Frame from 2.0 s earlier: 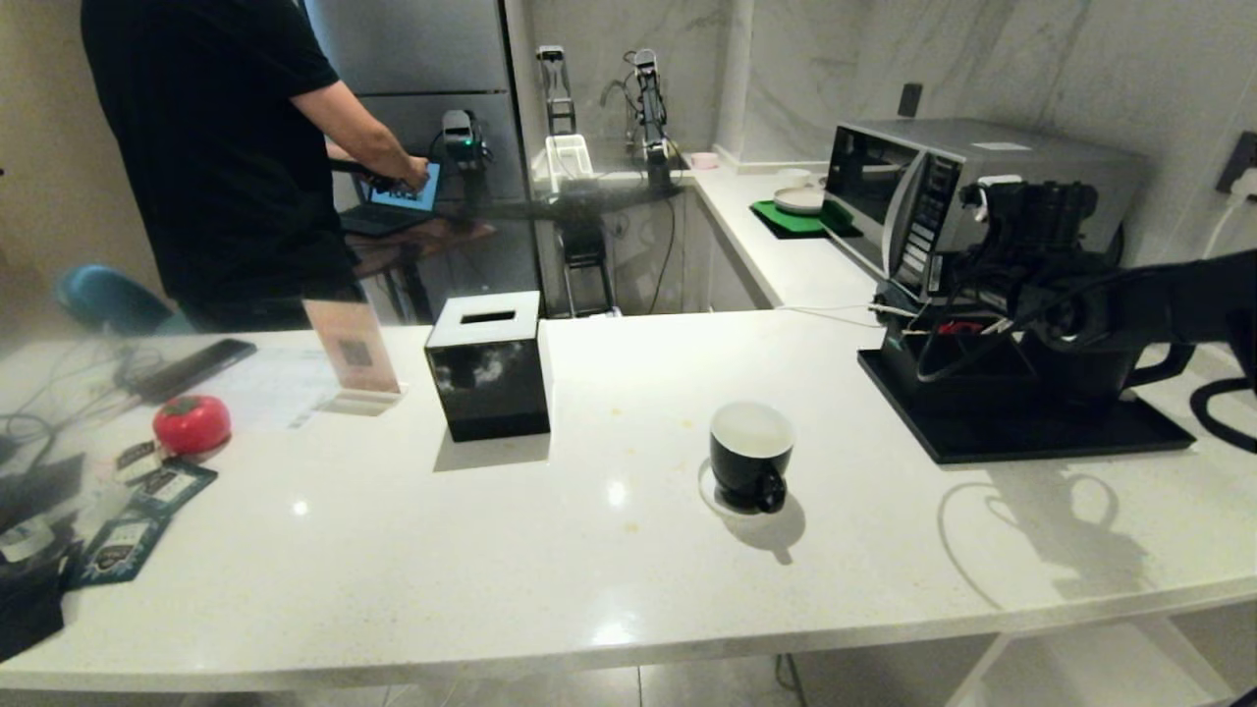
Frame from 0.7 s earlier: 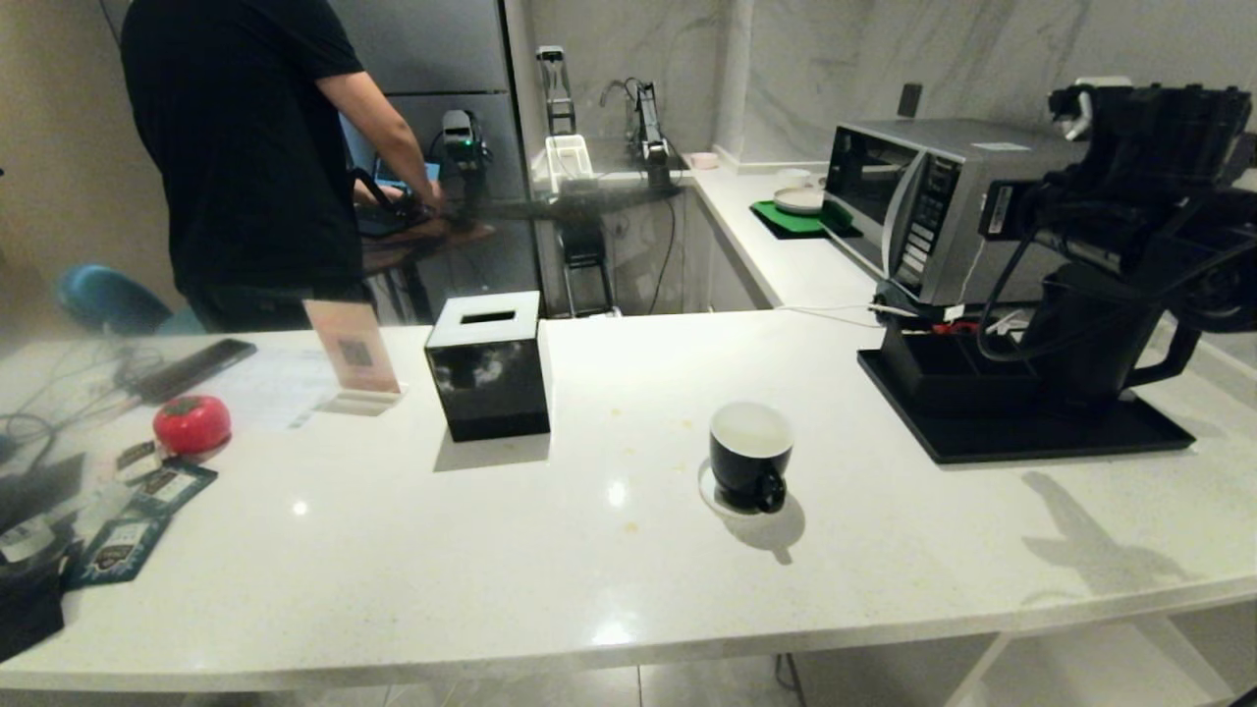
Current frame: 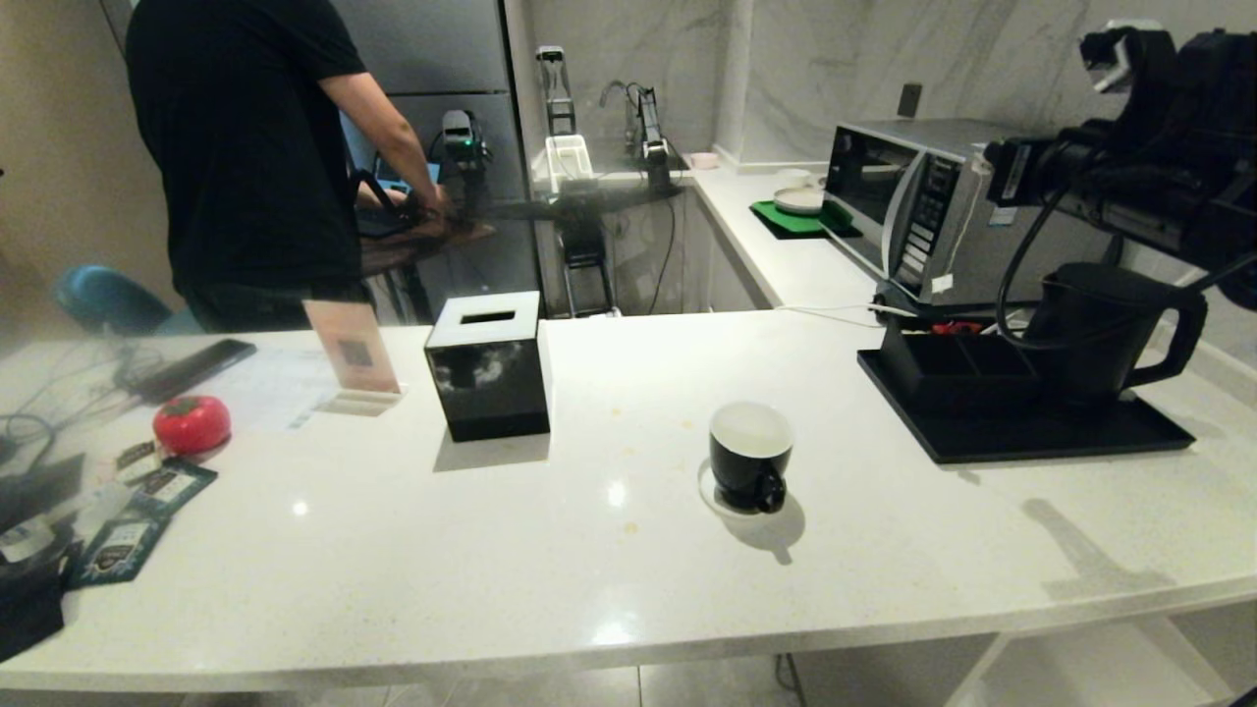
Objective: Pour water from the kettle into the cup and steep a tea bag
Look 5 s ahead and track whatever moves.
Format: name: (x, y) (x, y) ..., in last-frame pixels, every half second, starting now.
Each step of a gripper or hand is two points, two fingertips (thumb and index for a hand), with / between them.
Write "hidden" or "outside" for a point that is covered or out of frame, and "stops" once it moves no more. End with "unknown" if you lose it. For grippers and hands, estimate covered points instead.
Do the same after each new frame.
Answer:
pyramid tea bag with string and tag: (982, 161) (920, 128) (857, 95) (774, 67) (688, 51) (614, 57) (562, 68) (564, 73) (566, 77) (568, 84) (570, 91)
hand on the right: (428, 208)/(440, 214) (419, 186)/(431, 191) (411, 163)/(423, 167) (417, 174)/(429, 178) (429, 185)/(441, 190) (435, 191)/(448, 196) (439, 196)/(453, 201) (443, 198)/(458, 204) (442, 197)/(458, 203) (430, 189)/(444, 196) (417, 182)/(430, 190)
robot's right gripper: (989, 151)/(993, 151) (933, 111)/(937, 111) (871, 73)/(875, 73) (777, 48)/(781, 48) (700, 18)/(705, 19) (605, 22)/(611, 23) (566, 35)/(572, 35) (564, 41)/(570, 41) (566, 50)/(572, 50) (567, 68)/(573, 68) (570, 67)/(576, 67)

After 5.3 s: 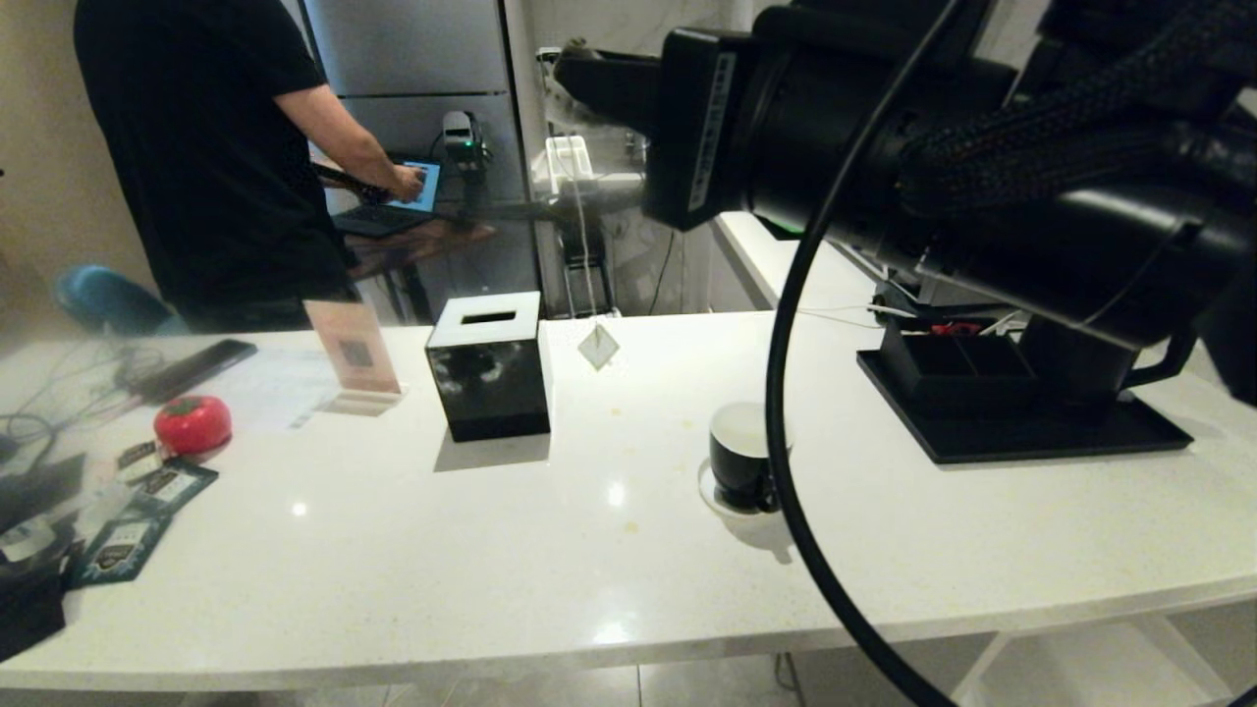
pyramid tea bag with string and tag: (572, 94) (570, 96) (570, 96) (571, 90) (570, 83) (569, 76) (570, 71) (573, 69) stops
hand on the right: (411, 179)/(422, 187) (400, 183)/(412, 191) (403, 188)/(415, 196) (412, 193)/(423, 203) (415, 195)/(427, 205) (418, 196)/(430, 206) (413, 184)/(425, 193) (403, 161)/(415, 167) (389, 159)/(401, 161) (407, 161)/(419, 165) (405, 139)/(417, 141)
robot's left gripper: outside outside (82, 627)/(84, 629) (193, 517)/(195, 519) (283, 409)/(285, 410) (404, 388)/(406, 389) (462, 369)/(464, 370) (496, 372)/(517, 389) (501, 335)/(559, 375) (534, 330)/(610, 385) (576, 321)/(664, 378)
robot's right gripper: (572, 68)/(578, 67) (571, 70)/(577, 70) (571, 71)/(578, 71) (572, 61)/(578, 61) (572, 59)/(578, 59) (573, 48)/(580, 48) (574, 35)/(580, 35) (575, 37)/(581, 37) (575, 37)/(581, 37) (574, 31)/(580, 32) (578, 24)/(585, 25)

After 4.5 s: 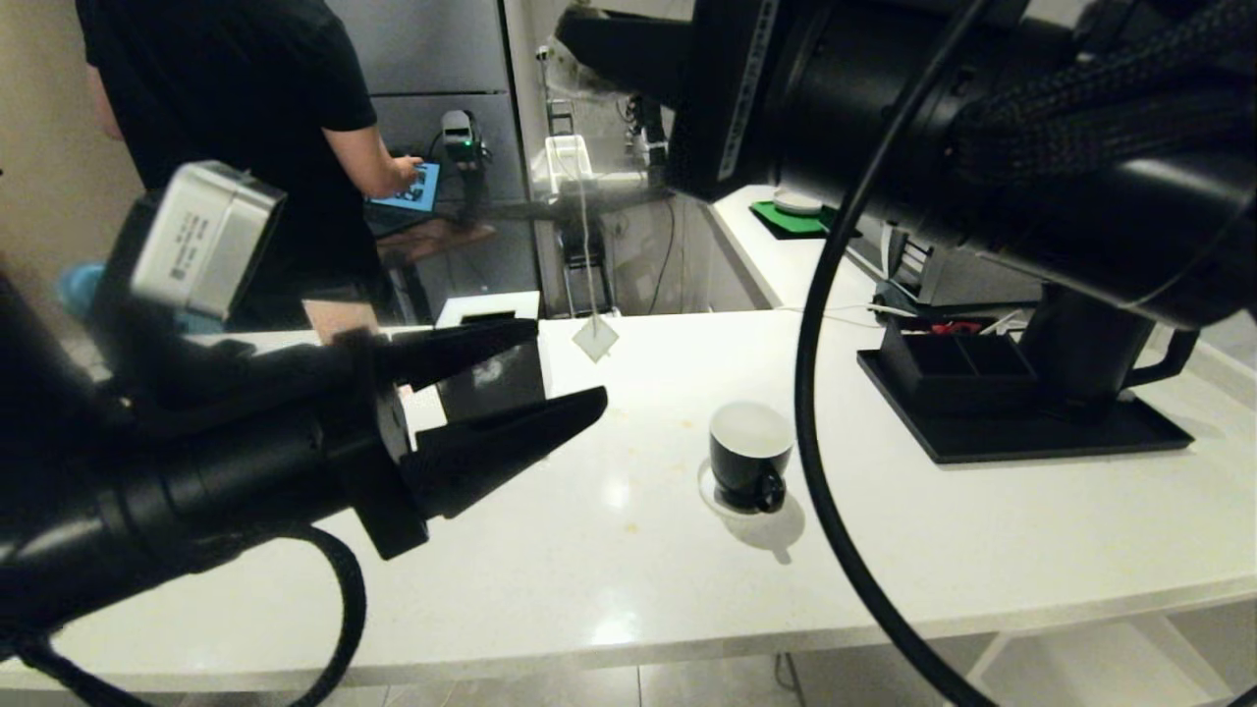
pyramid tea bag with string and tag: (573, 69) (577, 63) (581, 61) (581, 61) (581, 61) (581, 65) (581, 67) (582, 68) (587, 86) (638, 157) (684, 228)
hand on the right: (409, 161)/(420, 165) (405, 137)/(417, 139) (406, 129)/(418, 131) (411, 124)/(423, 127) (415, 121)/(427, 126) (416, 119)/(430, 125) (416, 116)/(430, 121) (417, 114)/(428, 120) (420, 122)/(432, 128) (417, 116)/(429, 122) (413, 111)/(425, 117)
robot's left gripper: (538, 331)/(615, 387) (577, 321)/(665, 378) (584, 327)/(675, 386) (589, 323)/(682, 383) (593, 317)/(687, 383) (593, 314)/(687, 381) (612, 327)/(657, 359) (630, 342)/(633, 343) stops
robot's right gripper: (574, 31)/(580, 31) (579, 24)/(585, 24) (582, 21)/(589, 22) (583, 21)/(589, 21) (582, 22)/(589, 22) (583, 33)/(589, 34) (583, 33)/(589, 34) (583, 39)/(589, 39) (588, 60)/(594, 60) (620, 157)/(625, 156) (684, 203)/(688, 202)

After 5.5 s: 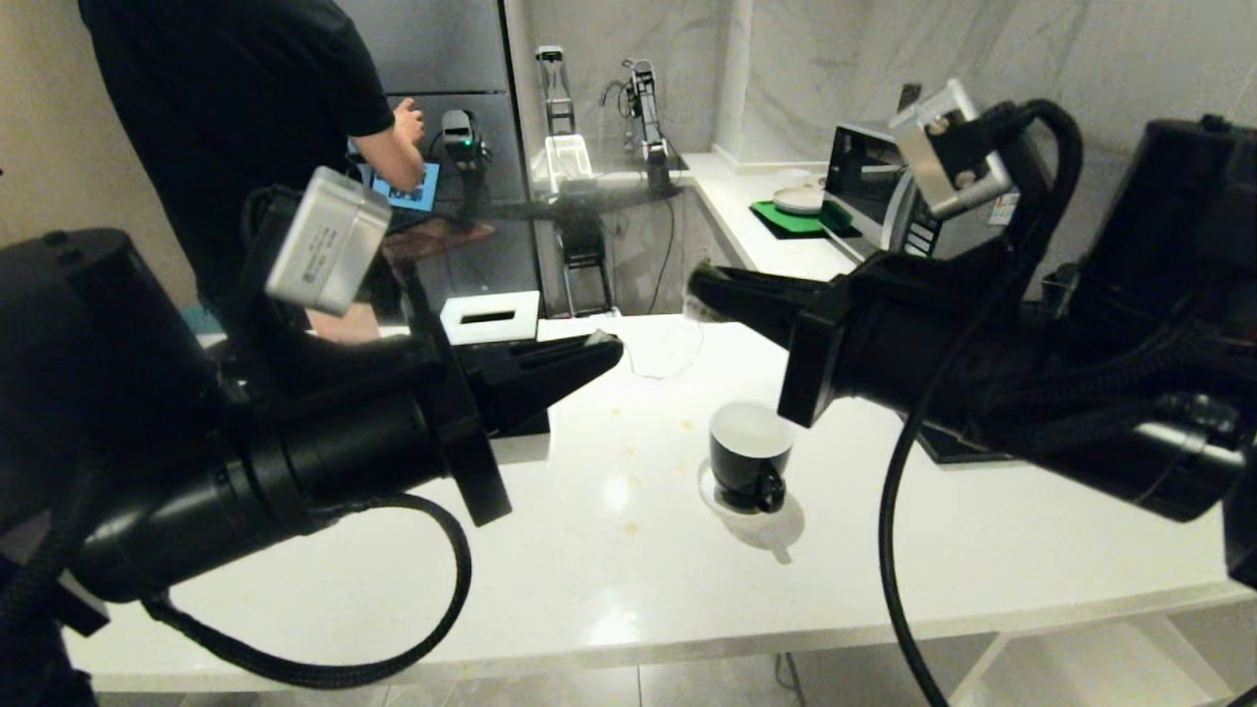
pyramid tea bag with string and tag: (703, 297) (712, 352) (710, 361) (699, 386) (701, 432) (691, 482) (521, 511) (631, 509) (721, 491) (509, 501) (548, 513)
hand on the right: (405, 104)/(418, 110) (390, 154)/(407, 163) (357, 167)/(371, 171) (339, 182)/(354, 188) (335, 185)/(351, 193) (340, 188)/(356, 197) (342, 189)/(357, 198) (342, 188)/(358, 196) (348, 187)/(363, 196) outside outside
robot's left gripper: (622, 344)/(624, 345) (620, 344)/(623, 346) (618, 351)/(620, 353) (617, 350)/(619, 352) (610, 358)/(613, 360) (603, 353)/(606, 355) (602, 353)/(604, 355) (602, 353)/(605, 355) (601, 352)/(603, 353) (585, 353)/(587, 354) (579, 358)/(581, 360)
robot's right gripper: (701, 278)/(705, 277) (713, 334)/(717, 331) (712, 339)/(719, 335) (683, 352)/(745, 314) (675, 358)/(759, 306) (671, 370)/(764, 312) (671, 371)/(767, 311) (707, 348)/(752, 320) (862, 259)/(865, 258) (1066, 285)/(1068, 285) (1123, 425)/(1126, 424)

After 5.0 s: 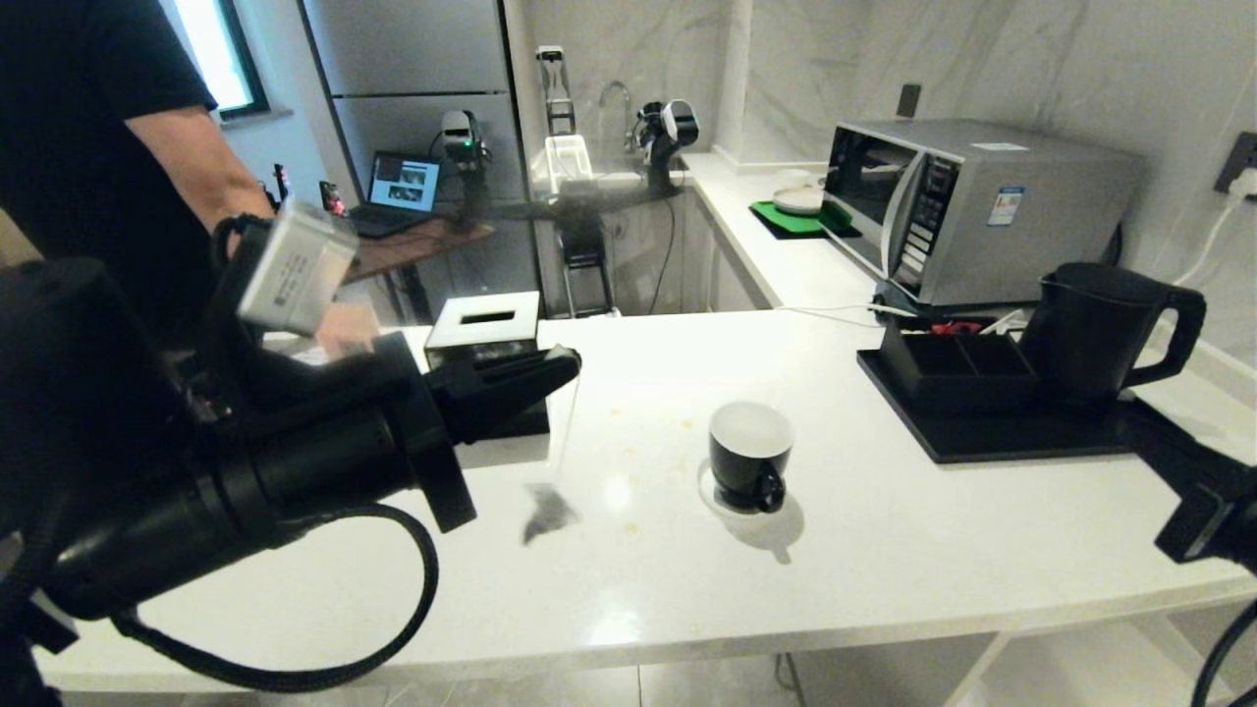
pyramid tea bag with string and tag: (548, 513) (678, 517) (505, 521) (535, 542) (511, 539) (510, 520) (535, 480) (560, 441) (633, 388) (746, 362) (789, 355)
hand on the right: outside outside outside outside outside outside outside (342, 194)/(353, 208) (338, 190)/(352, 202) outside (349, 143)/(361, 155)
robot's left gripper: (579, 358)/(581, 360) (575, 379)/(577, 381) (567, 377)/(569, 379) (560, 394)/(562, 396) (559, 396)/(561, 397) (568, 405)/(570, 407) (577, 391)/(579, 392) (607, 319)/(610, 320) (642, 249)/(644, 250) (691, 229)/(694, 229) (741, 227)/(743, 228)
robot's right gripper: (1123, 425)/(1126, 424) (1189, 534)/(1192, 534) (1247, 681)/(1250, 681) outside outside stops

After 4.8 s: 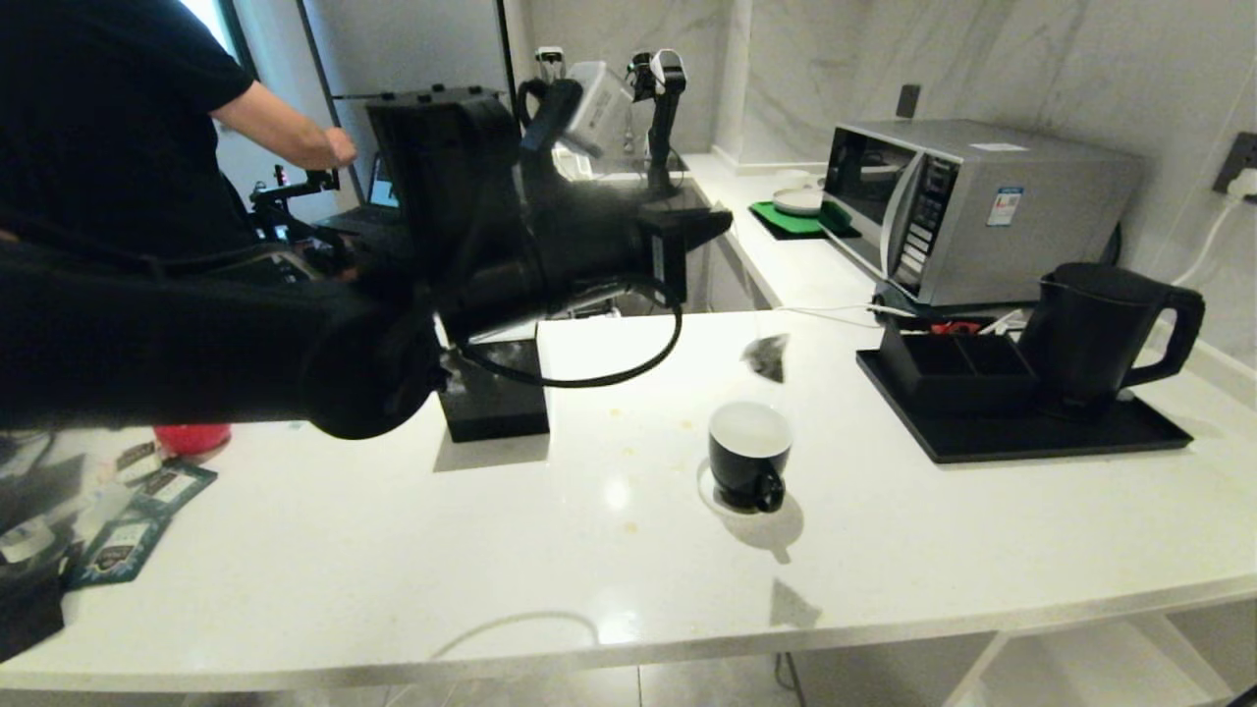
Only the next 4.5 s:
pyramid tea bag with string and tag: (766, 357) (823, 352) (851, 365) (812, 420) (804, 439) (823, 416) (864, 385) (856, 383) (818, 418) (792, 415)
hand on the right: (344, 141)/(355, 153) (357, 145)/(369, 157) (370, 148)/(382, 160) (380, 151)/(392, 162) (384, 149)/(398, 159) (389, 149)/(402, 159) (394, 148)/(408, 157) (398, 148)/(412, 158) stops
robot's left gripper: (726, 217)/(728, 218) (771, 236)/(773, 237) (814, 268)/(816, 269) (841, 286)/(843, 287) (857, 300)/(859, 301) (860, 303)/(863, 304) (855, 309)/(858, 310) (849, 310)/(851, 311) (830, 308)/(832, 309) (817, 318)/(819, 318)

